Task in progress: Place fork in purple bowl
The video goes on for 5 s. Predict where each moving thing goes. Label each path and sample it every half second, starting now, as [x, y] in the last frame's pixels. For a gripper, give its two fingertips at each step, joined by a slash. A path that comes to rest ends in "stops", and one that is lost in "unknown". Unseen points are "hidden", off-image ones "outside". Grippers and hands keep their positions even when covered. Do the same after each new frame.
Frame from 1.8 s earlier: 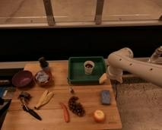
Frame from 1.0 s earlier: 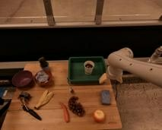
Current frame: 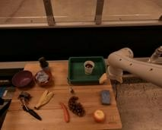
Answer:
robot's right gripper: [101, 82]/[118, 81] [93, 88]/[109, 82] [75, 92]/[90, 81] [66, 95]/[81, 82] [67, 98]/[81, 85] [58, 99]/[71, 88] [56, 98]/[70, 87] [56, 97]/[70, 87] [59, 94]/[73, 85] [59, 94]/[72, 86] [57, 94]/[70, 86]

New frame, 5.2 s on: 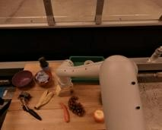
metal fork: [70, 86] [68, 87] [63, 89] [64, 84] [65, 80] [62, 74] [53, 66] [44, 63] [41, 63] [33, 64] [25, 64]
robot's right gripper: [58, 94]/[68, 87] [62, 91]/[65, 89] [63, 91]/[64, 91] [63, 91]/[64, 91] [63, 86]/[64, 85] [65, 76]/[65, 76] [54, 68]/[55, 67] [45, 66]/[46, 65] [45, 66]/[46, 65] [38, 66]/[39, 65] [25, 67]/[26, 66]

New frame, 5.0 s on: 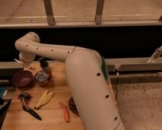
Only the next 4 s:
metal fork: [25, 64] [17, 68] [16, 72] [13, 71] [12, 71] [14, 72] [17, 73] [17, 73] [18, 76]
robot's right gripper: [25, 67]/[26, 66] [19, 71]/[20, 70] [17, 74]/[18, 73] [15, 74]/[15, 73] [15, 74]/[15, 73] [18, 75]/[18, 74] [17, 77]/[19, 73] [15, 80]/[22, 70] [14, 80]/[22, 69]

